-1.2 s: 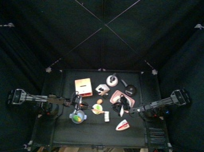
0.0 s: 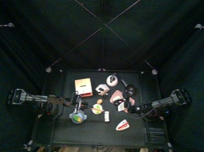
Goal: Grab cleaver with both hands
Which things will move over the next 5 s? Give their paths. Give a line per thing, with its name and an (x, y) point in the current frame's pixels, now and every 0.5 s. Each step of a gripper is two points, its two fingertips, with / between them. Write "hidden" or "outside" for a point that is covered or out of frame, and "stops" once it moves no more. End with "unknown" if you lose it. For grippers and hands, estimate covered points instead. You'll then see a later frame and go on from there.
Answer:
toy cleaver with black handle: (97, 109) (97, 109) (98, 108) (99, 107) (100, 106) (100, 106) (100, 106) (100, 106) (100, 106) (100, 106) (101, 107)
left gripper: (92, 107)/(92, 108) (92, 107)/(92, 108) (94, 105)/(94, 106) (95, 103)/(95, 105) (96, 103)/(96, 104) (96, 103)/(96, 104) (96, 103)/(96, 104) (95, 102)/(94, 105) (94, 102)/(93, 106) (93, 101)/(92, 107) (91, 99)/(91, 107)
right gripper: (113, 102)/(113, 103) (115, 100)/(115, 102) (111, 103)/(111, 105) (106, 108)/(106, 110) (107, 106)/(106, 111) (106, 105)/(105, 110) (105, 107)/(105, 109) stops

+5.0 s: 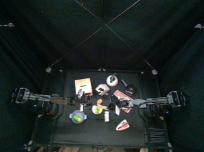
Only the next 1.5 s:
left gripper: (91, 99)/(91, 107) (92, 102)/(91, 108) (93, 103)/(93, 107) (95, 105)/(94, 107)

